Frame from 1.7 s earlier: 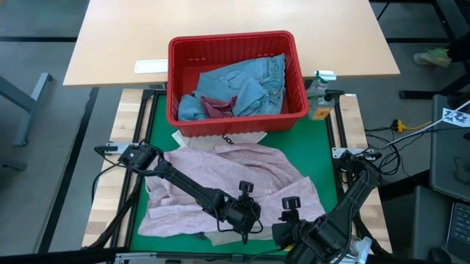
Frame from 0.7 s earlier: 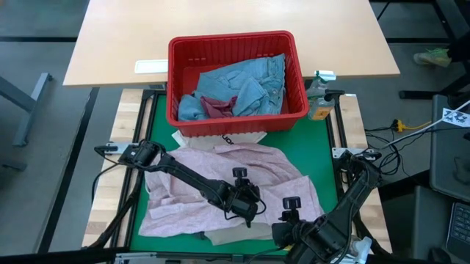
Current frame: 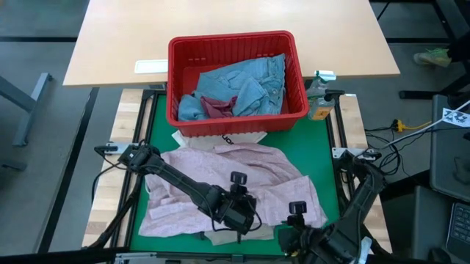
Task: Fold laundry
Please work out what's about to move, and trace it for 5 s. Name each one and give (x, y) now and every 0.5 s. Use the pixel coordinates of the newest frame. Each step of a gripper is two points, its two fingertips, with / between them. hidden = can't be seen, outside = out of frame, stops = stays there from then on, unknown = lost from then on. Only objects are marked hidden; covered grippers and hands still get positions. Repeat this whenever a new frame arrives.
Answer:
robot's left gripper: (247, 192)/(246, 197) (224, 176)/(223, 179) (187, 155)/(187, 156) (176, 152)/(177, 154) (181, 152)/(182, 159) (181, 153)/(183, 160) (181, 154)/(182, 160) (180, 154)/(182, 160) (180, 154)/(183, 160) (181, 157)/(184, 162) (185, 158)/(187, 164)
robot's right gripper: (283, 231)/(282, 221) (270, 198)/(269, 189) (274, 165)/(274, 157) (278, 150)/(281, 145) (274, 150)/(276, 145) (274, 151)/(276, 147) (269, 145)/(269, 145) (275, 135)/(276, 135) (279, 144)/(279, 144) (280, 156)/(280, 156) (286, 165)/(286, 165)

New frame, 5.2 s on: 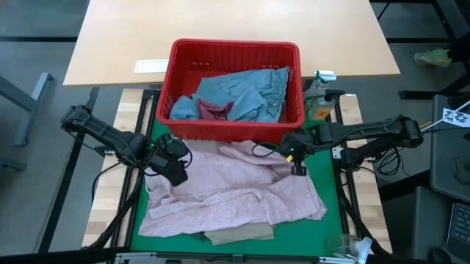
blue denim shirt: (237, 95) (243, 87) stops
robot's left gripper: (185, 156)/(188, 162) (186, 153)/(189, 158) (186, 153)/(189, 158) (189, 151)/(191, 157) (194, 142)/(196, 148) (193, 155)/(194, 161) (193, 159)/(194, 165) (193, 165)/(194, 171) (197, 167)/(198, 172) stops
robot's right gripper: (287, 156)/(287, 156) (289, 130)/(289, 130) (287, 154)/(287, 154) (282, 158)/(282, 158) (286, 172)/(286, 172) (293, 189)/(293, 189) (301, 202)/(301, 201) (302, 206)/(305, 200) (286, 182)/(290, 176) (270, 161)/(275, 157) (268, 165)/(273, 162)

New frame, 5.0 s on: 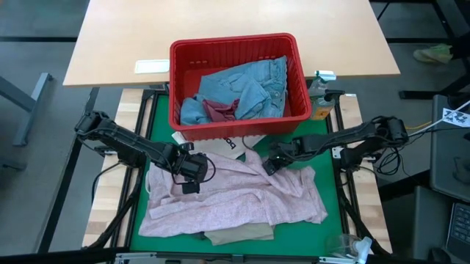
robot's left gripper: (198, 167)/(199, 173) (198, 167)/(199, 173) (198, 167)/(199, 173) (198, 167)/(199, 173) (198, 167)/(199, 173) (198, 167)/(199, 173) (198, 167)/(199, 173) (198, 167)/(199, 173) (194, 166)/(195, 171) (193, 166)/(194, 171) (182, 164)/(184, 170)
robot's right gripper: (268, 165)/(273, 162) (266, 168)/(266, 168) (260, 168)/(260, 167) (265, 189)/(265, 189) (261, 188)/(261, 187) (250, 167)/(255, 157) (251, 164)/(257, 156) (252, 163)/(257, 157) (247, 169)/(247, 168) (258, 207)/(258, 207) (264, 218)/(264, 217)

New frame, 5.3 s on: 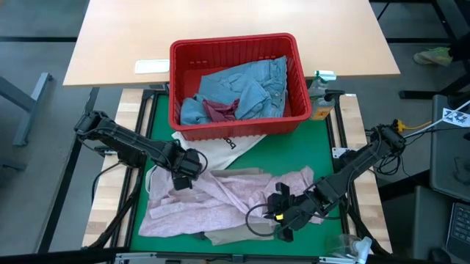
robot's left gripper: (182, 163)/(184, 169) (189, 163)/(191, 168) (186, 165)/(187, 170) (171, 171)/(171, 171) (142, 202)/(142, 202) (139, 226)/(140, 227) (147, 224)/(150, 232) (152, 199)/(157, 204) (153, 184)/(158, 189) (159, 199)/(163, 202) (167, 201)/(169, 205)
robot's right gripper: (265, 217)/(265, 216) (266, 216)/(266, 216) (266, 217)/(266, 216) (272, 213)/(272, 213) (287, 207)/(287, 206) (294, 213)/(295, 212) stops

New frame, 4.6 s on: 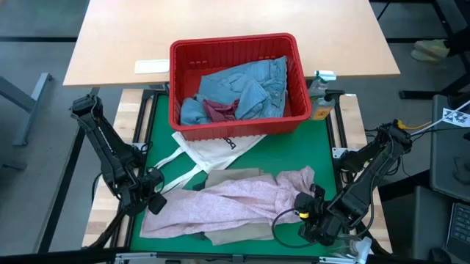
pink shirt: (234, 205) (234, 205) (230, 202) (229, 195) (231, 187) (230, 189) (230, 198) stops
robot's left gripper: (159, 199)/(163, 203) (167, 202)/(169, 205) (163, 191)/(163, 191) (161, 162)/(161, 162) (164, 137)/(164, 137) (156, 156)/(156, 156) (149, 205)/(149, 205) (150, 220)/(151, 221) (153, 215)/(154, 221) (170, 198)/(171, 204) (173, 197)/(174, 202)
robot's right gripper: (295, 213)/(296, 213) (295, 213)/(296, 213) (291, 205)/(292, 205) (289, 170)/(289, 170) (294, 142)/(294, 141) (291, 158)/(292, 158) (290, 201)/(290, 200) (292, 214)/(292, 213) stops

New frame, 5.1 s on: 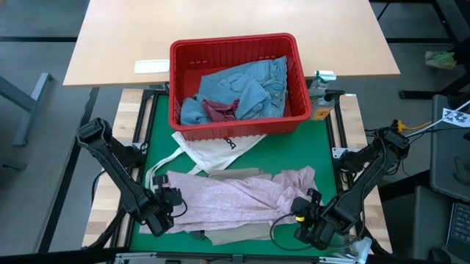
pink shirt: (231, 200) (231, 200) (231, 200) (232, 200) (233, 194) (233, 182) (231, 180) (230, 194) (231, 198) stops
robot's left gripper: (173, 196)/(174, 202) (171, 196)/(172, 204) (172, 199)/(172, 201) (168, 197)/(168, 197) (168, 172)/(168, 172) (164, 132)/(164, 132) (159, 138)/(159, 138) (155, 169)/(155, 170) (147, 205)/(147, 205) (146, 224)/(146, 224) (147, 221)/(147, 225)
robot's right gripper: (293, 215)/(293, 215) (293, 215)/(293, 215) (293, 215)/(293, 215) (292, 210)/(293, 209) (290, 158)/(291, 157) (288, 127)/(289, 126) (280, 133)/(281, 132) (283, 174)/(284, 173) (283, 208)/(284, 208) (284, 217)/(284, 217) (286, 220)/(286, 219)

